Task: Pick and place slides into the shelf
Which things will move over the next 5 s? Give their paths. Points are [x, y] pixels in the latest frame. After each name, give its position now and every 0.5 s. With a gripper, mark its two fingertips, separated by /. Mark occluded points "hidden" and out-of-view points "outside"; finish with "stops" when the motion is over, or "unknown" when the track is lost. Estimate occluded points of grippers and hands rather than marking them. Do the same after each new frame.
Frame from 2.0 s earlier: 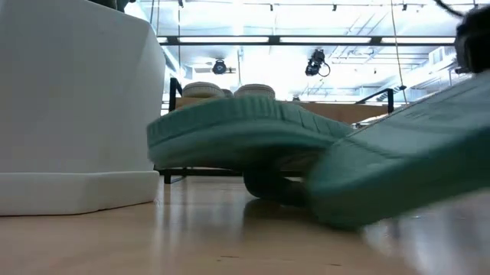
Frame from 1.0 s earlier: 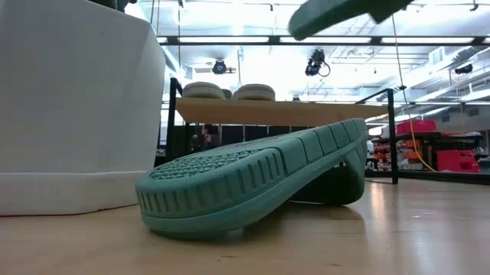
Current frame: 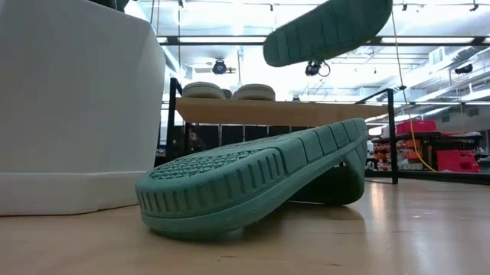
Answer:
green slide sandal: [328, 27] [331, 28] [322, 23] [318, 18] [301, 11] [297, 11] [290, 10] [282, 7] [283, 2] [282, 2] [283, 6]
robot's left gripper: [144, 5]/[144, 2] outside outside [248, 1]/outside outside [260, 4]/outside [248, 34]/[254, 6] [256, 39]/[258, 12] [259, 29]/[260, 18] stops
robot's right gripper: outside [357, 4]/[359, 2] outside outside outside outside outside outside outside outside outside

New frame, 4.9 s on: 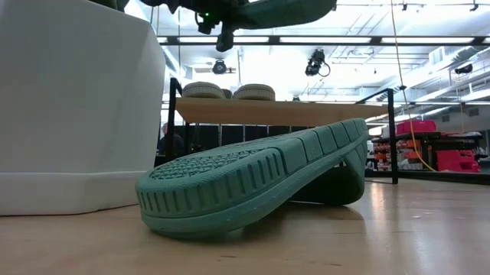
green slide sandal: [283, 6] [282, 8] [290, 8] [315, 4] [328, 10] [338, 14] [346, 15] stops
robot's left gripper: [259, 27]/[260, 21] [261, 29]/[261, 23] [266, 33]/[267, 26] [306, 17]/[306, 10] [318, 27]/[318, 21] [322, 27]/[322, 20] [330, 35]/[330, 28] [329, 36]/[330, 29] [329, 36]/[330, 29] [329, 36]/[330, 27] [327, 34]/[328, 19]
robot's right gripper: outside outside outside outside outside [408, 14]/[421, 30] [406, 12]/[414, 34] [387, 5]/[390, 31] [368, 9]/[371, 32] [365, 12]/[366, 18] [368, 12]/[368, 18]

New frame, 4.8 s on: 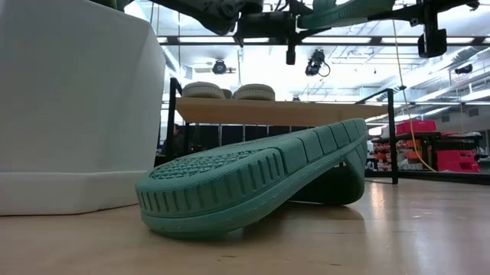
green slide sandal: [346, 10] [347, 15] [352, 27] [358, 45] [360, 59] [363, 67] [364, 73] [365, 78] [365, 81] [360, 85] [359, 87]
robot's left gripper: [328, 31]/[329, 21] [326, 39]/[328, 15] [317, 26]/outside outside outside outside outside outside outside stops
robot's right gripper: [367, 12]/[368, 18] [367, 14]/[368, 20] [374, 27]/[376, 33] [376, 36]/[378, 42] [381, 52]/[383, 57] [382, 59]/[385, 64] [382, 67]/[384, 73] [381, 72]/[383, 78] [381, 78]/[382, 83] [375, 83]/[377, 88] [372, 86]/[374, 91]

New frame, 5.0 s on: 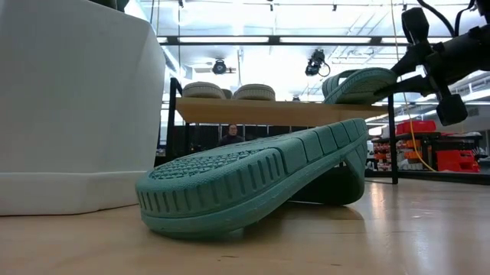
green slide sandal: [254, 177] [254, 177] [254, 177] [254, 177] [254, 177] [254, 177] [254, 177] [254, 177] [254, 177] [254, 177] [260, 165]
robot's right gripper: [372, 86]/[374, 91] [372, 86]/[374, 91] [371, 82]/[375, 95] [368, 73]/[376, 95] [368, 69]/[378, 97] [392, 42]/[399, 73] [435, 6]/[439, 43] [453, 12]/[459, 54] [417, 57]/[432, 95] [370, 84]/[387, 121] [346, 108]/[367, 145]

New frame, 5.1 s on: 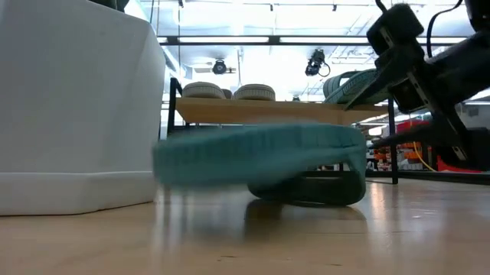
green slide sandal: [263, 160] [264, 151] [245, 176] [278, 114] [311, 53] [337, 4] hidden hidden hidden hidden [304, 0]
robot's right gripper: [347, 109]/[368, 146] [345, 127]/[370, 163] [324, 125]/[345, 162] [310, 115]/[313, 122] outside/[327, 8] outside outside outside outside outside outside

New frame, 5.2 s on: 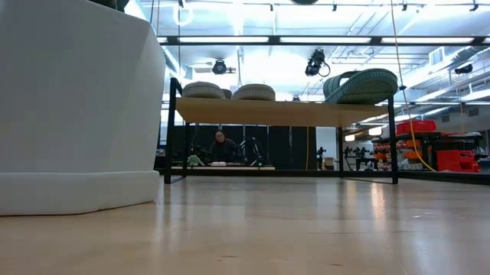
green slide sandal: [304, 0] [290, 0] [286, 1] [283, 5] [258, 0] hidden hidden [239, 0] [246, 0] [250, 0] [253, 0]
robot's left gripper: outside outside outside [281, 17]/[281, 19] outside outside outside outside/[239, 2] outside/[250, 3] outside/[250, 3] outside/[254, 4]
robot's right gripper: outside outside outside outside/[400, 0] outside outside outside/[334, 7] outside outside outside outside

